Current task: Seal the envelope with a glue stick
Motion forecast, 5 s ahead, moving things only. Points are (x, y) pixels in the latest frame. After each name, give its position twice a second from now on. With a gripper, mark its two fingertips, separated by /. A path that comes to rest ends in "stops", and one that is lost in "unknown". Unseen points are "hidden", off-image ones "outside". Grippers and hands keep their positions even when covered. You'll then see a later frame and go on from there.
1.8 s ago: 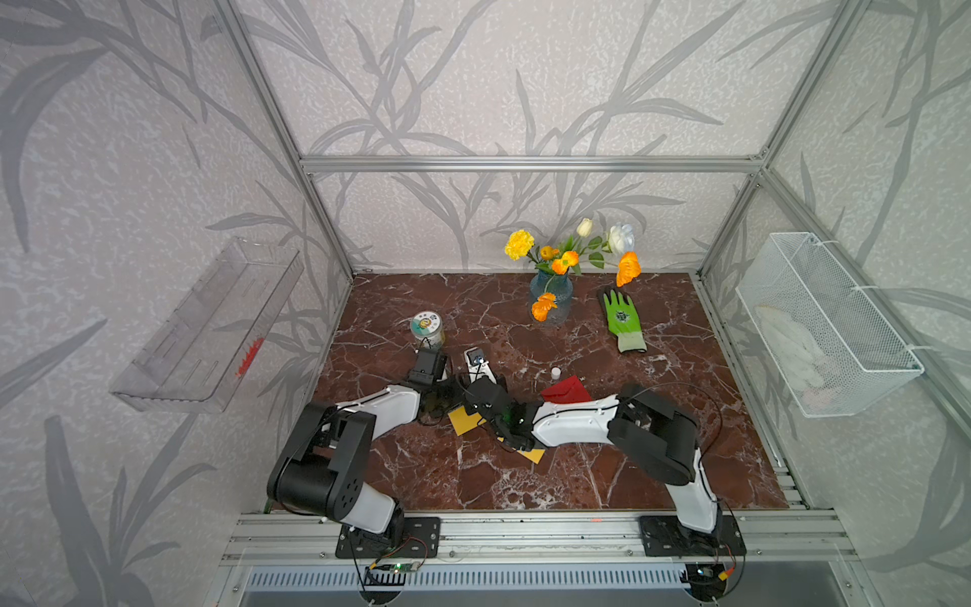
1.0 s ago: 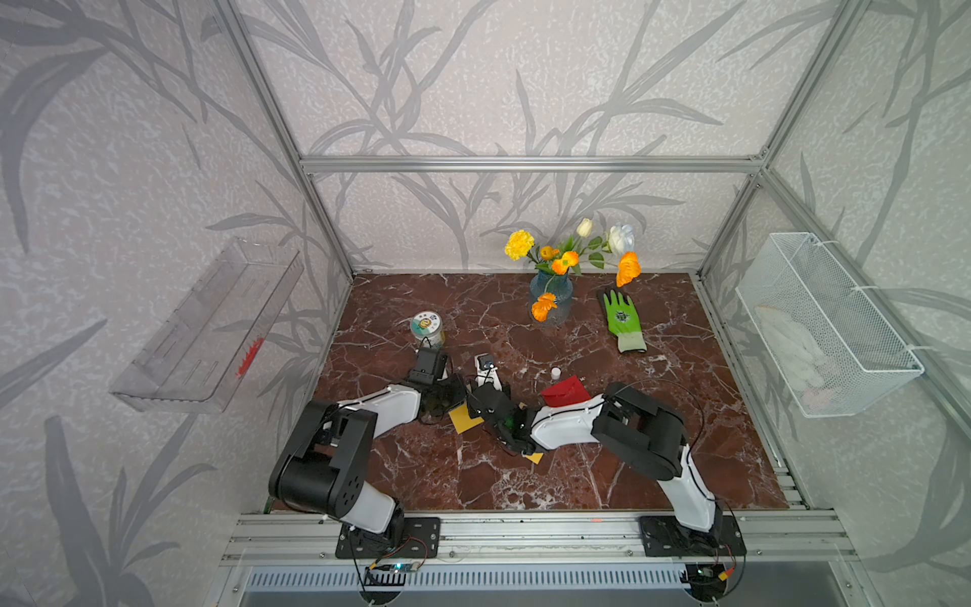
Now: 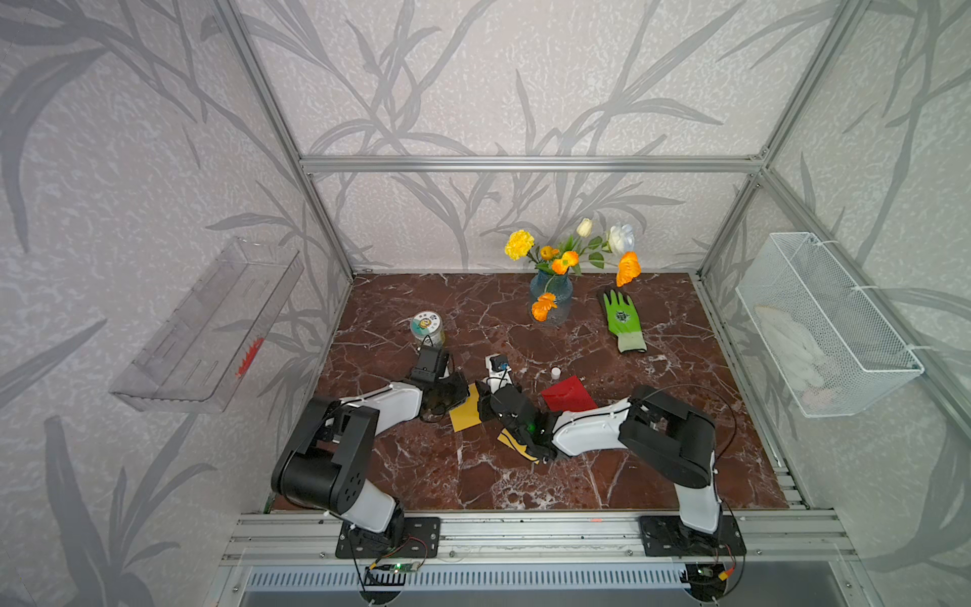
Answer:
yellow envelope: (466, 417) (466, 417) (466, 417) (466, 417) (466, 417) (466, 417) (464, 419) (458, 422) (453, 422) (448, 422) (443, 422)
white and teal glue stick: hidden hidden (489, 395) (506, 395) (525, 397) (535, 400) (537, 403) (538, 407) hidden hidden hidden
robot's left gripper: (465, 397)/(466, 397) (465, 397)/(466, 397) (465, 397)/(466, 397) (460, 405)/(466, 401) (478, 384)/(484, 381) (492, 394)/(496, 393) (482, 405)/(487, 404) (475, 415)/(479, 415) (471, 416)/(475, 416) (463, 416)/(470, 414) (461, 417)/(467, 415)
robot's right gripper: (477, 381)/(485, 378) (477, 387)/(484, 385) (483, 381)/(491, 379) (507, 370)/(515, 369) (523, 378)/(531, 377) (535, 382)/(543, 382) (536, 384)/(544, 384) (537, 388)/(545, 388) stops

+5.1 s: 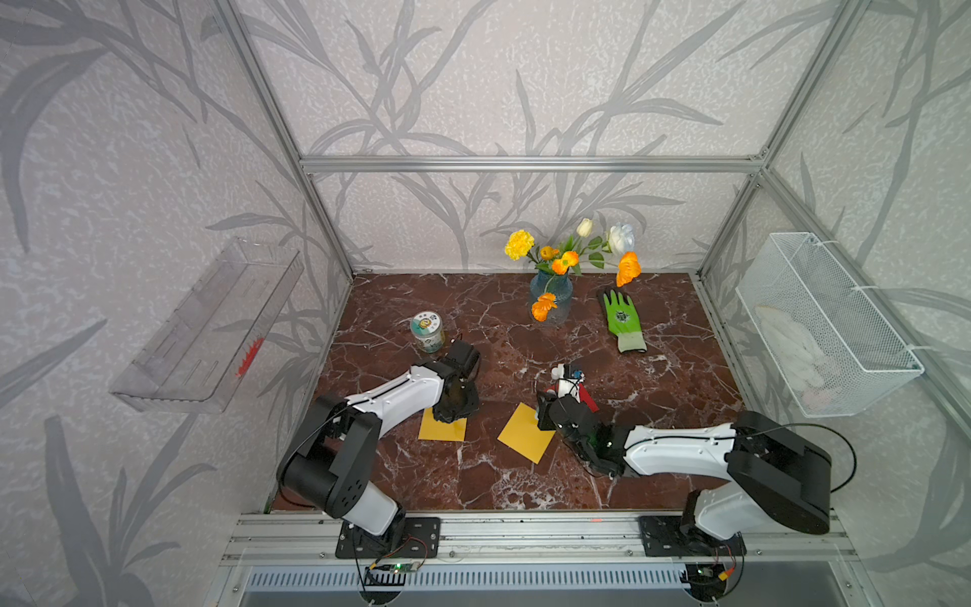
yellow envelope: (443, 422) (443, 422) (443, 422) (443, 423) (456, 414) (466, 411) stops
robot's left gripper: (462, 414)/(467, 412) (463, 403)/(463, 403) (460, 412)/(460, 412) (456, 418)/(457, 418) (468, 414)/(468, 414) (482, 408)/(482, 408) stops

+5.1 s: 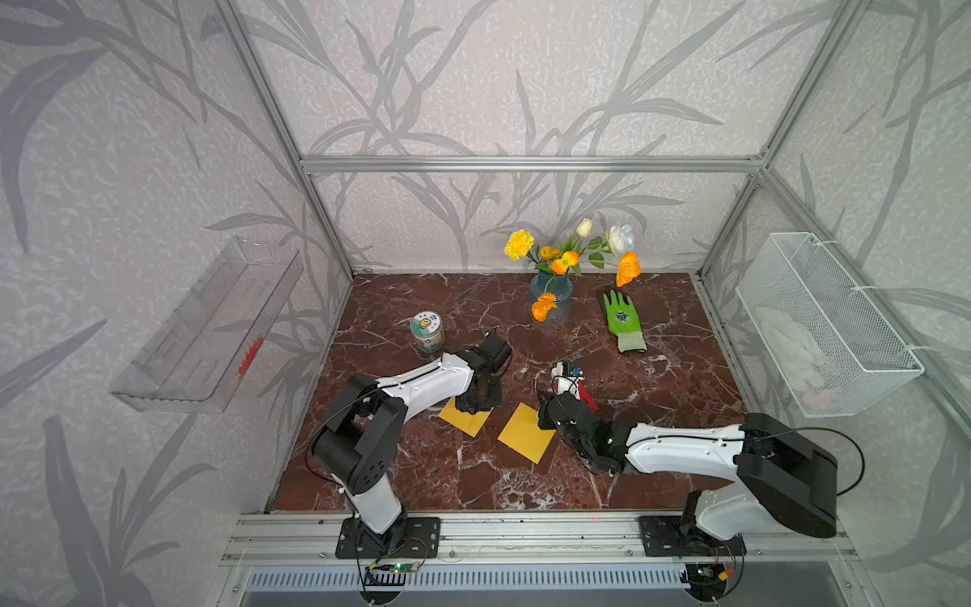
robot's left gripper: (481, 406)/(484, 406) (485, 406)/(485, 406) (483, 404)/(483, 404) (482, 400)/(482, 400) (480, 407)/(480, 407) (476, 407)/(477, 407) (473, 412)/(473, 412) (470, 422)/(471, 422) (469, 425)/(469, 425) (475, 416)/(478, 415) (493, 391)/(507, 389)
robot's right gripper: (540, 392)/(548, 392) (541, 394)/(549, 394) (541, 394)/(549, 394) (541, 394)/(549, 394) (542, 395)/(550, 395) (542, 395)/(550, 395) (541, 397)/(549, 396) (541, 397)/(549, 397) (541, 397)/(549, 397) (543, 390)/(551, 390) (564, 381)/(571, 383)

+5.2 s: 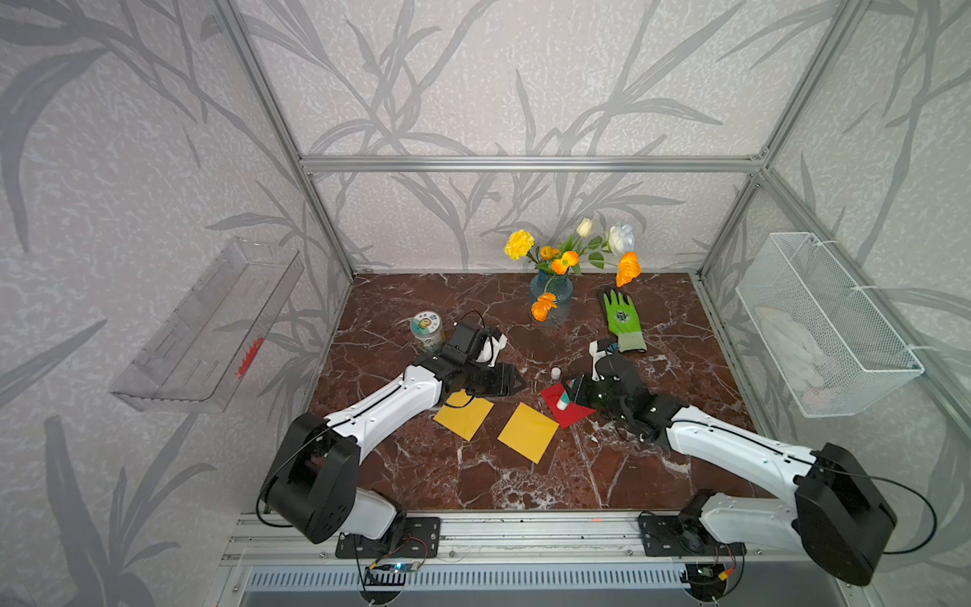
white and teal glue stick: (566, 398) (557, 392) (554, 391) (552, 393) (552, 393) (552, 394) (555, 392) (554, 392) (544, 380) stops
robot's left gripper: (506, 387)/(525, 386) (537, 398)/(553, 402) (550, 404)/(557, 407) (552, 405)/(557, 407) (552, 408)/(556, 410) (552, 409)/(556, 411) (555, 405)/(558, 407) (557, 401)/(559, 403) (544, 393)/(548, 395) stops
robot's right gripper: (563, 381)/(569, 383) (548, 384)/(553, 386) (543, 385)/(548, 387) (550, 369)/(568, 377) (553, 373)/(562, 377) (549, 375)/(554, 377) (551, 371)/(554, 372) (554, 374)/(558, 371) (542, 363)/(553, 366) (538, 365)/(544, 367) (537, 361)/(545, 364)

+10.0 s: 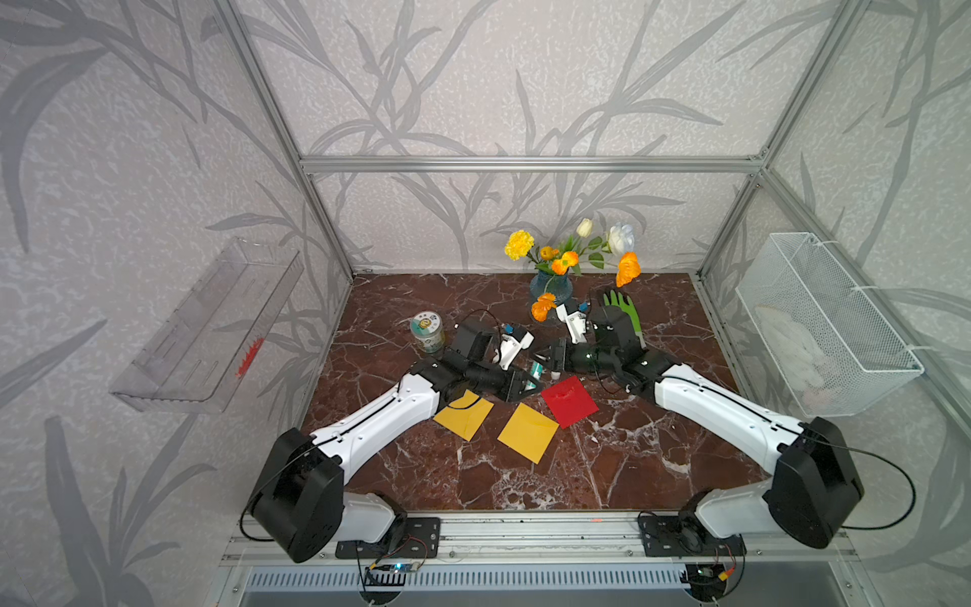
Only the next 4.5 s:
white and teal glue stick: (536, 373) (536, 373) (543, 377) (548, 378) (546, 376) (540, 373) (542, 374) (546, 376) (583, 376) (613, 376)
robot's left gripper: (536, 385)/(541, 388) (536, 387)/(541, 389) (540, 389)/(545, 391) (555, 397)/(555, 400) (546, 390)/(549, 392) (542, 386)/(545, 390) (542, 386)/(546, 390) (536, 381)/(549, 394) (520, 373)/(544, 379) (529, 370)/(555, 373)
robot's right gripper: (529, 354)/(538, 356) (529, 353)/(536, 355) (534, 355)/(538, 356) (550, 361)/(550, 358) (541, 353)/(547, 348) (537, 360)/(544, 358) (532, 365)/(536, 364) (535, 367)/(538, 366) (586, 362)/(591, 366) (618, 364)/(622, 369)

